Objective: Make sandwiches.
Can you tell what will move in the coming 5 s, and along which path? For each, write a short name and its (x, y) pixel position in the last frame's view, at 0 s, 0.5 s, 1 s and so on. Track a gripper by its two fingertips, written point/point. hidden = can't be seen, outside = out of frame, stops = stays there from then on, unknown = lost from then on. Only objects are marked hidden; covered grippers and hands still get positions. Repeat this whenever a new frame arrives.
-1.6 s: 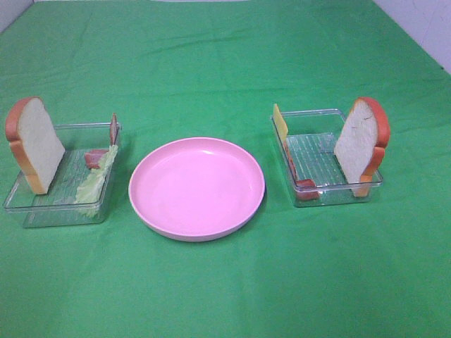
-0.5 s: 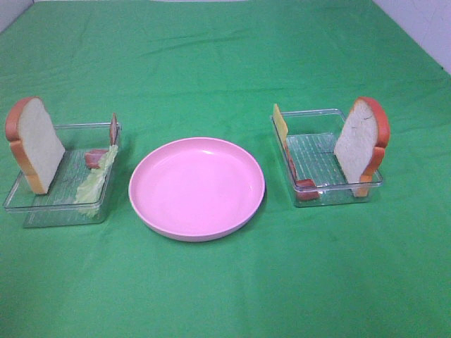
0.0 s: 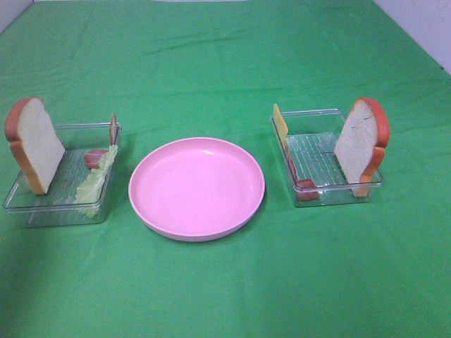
white bread slice: (35, 145) (35, 145) (35, 145) (35, 145) (36, 146) (37, 146) (36, 145) (30, 126) (51, 64) (133, 83) (191, 131)
left gripper: outside outside outside (3, 120)/(60, 124) (18, 128)/(51, 130) (30, 134)/(44, 134) (28, 132)/(43, 132) (21, 113)/(36, 113) (38, 49)/(51, 44) (122, 70)/(134, 64) (182, 123)/(193, 116)

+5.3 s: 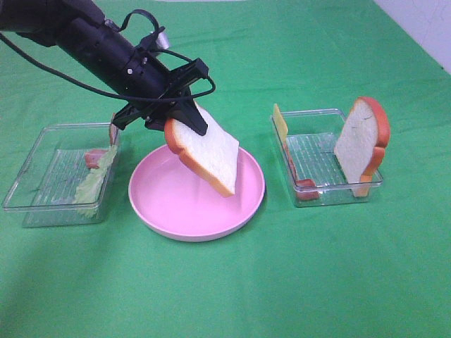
white bread slice: (202, 149) (209, 160) (211, 165) (215, 171) (213, 175) (202, 182) (195, 187) stops
left gripper: (195, 143)/(204, 135) (200, 154)/(209, 146) (203, 159)/(212, 151) (206, 165)/(215, 156) (204, 167)/(214, 158) (143, 150)/(185, 143) (100, 143)/(162, 139) (83, 150)/(148, 155) (72, 160)/(137, 172) (80, 168)/(123, 177) (91, 166)/(113, 171)

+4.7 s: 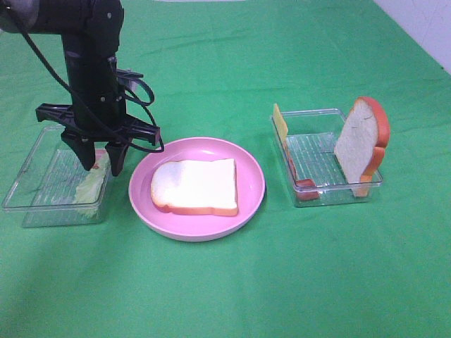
green lettuce leaf: (96, 181) (99, 171) (102, 162) (161, 151) (229, 139) (240, 146) (230, 160) (221, 173) (215, 174) (208, 177) (204, 181)
left gripper: (88, 170)/(116, 176) (94, 162)/(111, 166) (101, 154)/(106, 156) (158, 144)/(163, 144) (224, 134)/(229, 133) (232, 140)/(237, 139) (219, 152)/(225, 151) (207, 163)/(212, 163) (197, 164)/(202, 164) (176, 165)/(200, 167) (147, 143)/(208, 149)

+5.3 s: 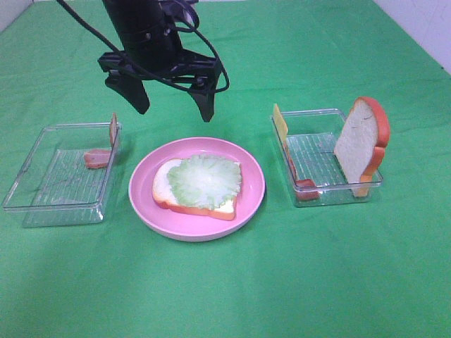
bacon strip: (106, 146) (106, 146) (106, 146) (106, 146) (106, 146) (106, 146) (106, 146) (107, 142) (115, 122) (148, 87) (210, 106)
left gripper: (143, 114)/(207, 122) (77, 94)/(142, 93) (70, 111)/(133, 110) (79, 128)/(139, 129) (76, 130)/(135, 132) (85, 131)/(125, 133) (90, 132)/(127, 132) (105, 128)/(116, 128) (113, 107)/(120, 106) (144, 72)/(149, 70) (207, 91)/(213, 90)

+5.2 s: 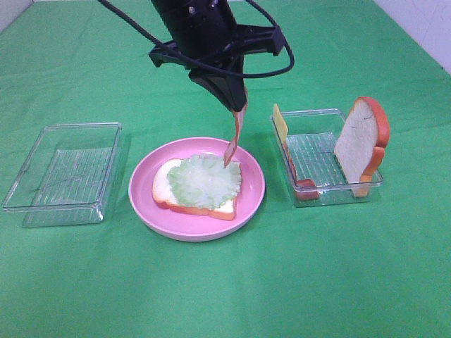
bacon strip: (237, 127) (242, 160) (235, 170) (222, 169) (217, 166) (216, 167) (212, 173) stops
left gripper: (236, 111)/(242, 110) (234, 144)/(240, 143) (219, 153)/(225, 152) (198, 150)/(203, 150) (187, 147)/(192, 147) (183, 149)/(188, 150) (167, 143)/(206, 157) (93, 93)/(158, 107) (29, 58)/(75, 68) (0, 49)/(25, 58) outside

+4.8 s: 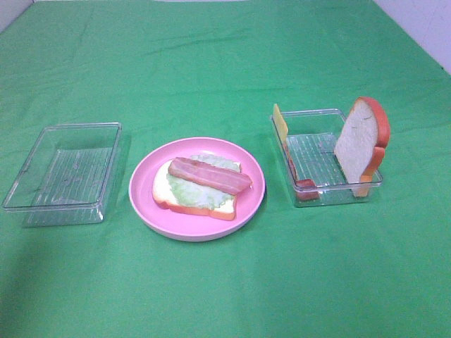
right gripper: outside outside outside outside outside outside outside (431, 150)/(445, 153) (285, 121)/(357, 121) (270, 145)/(334, 141) (260, 166)/(319, 160)

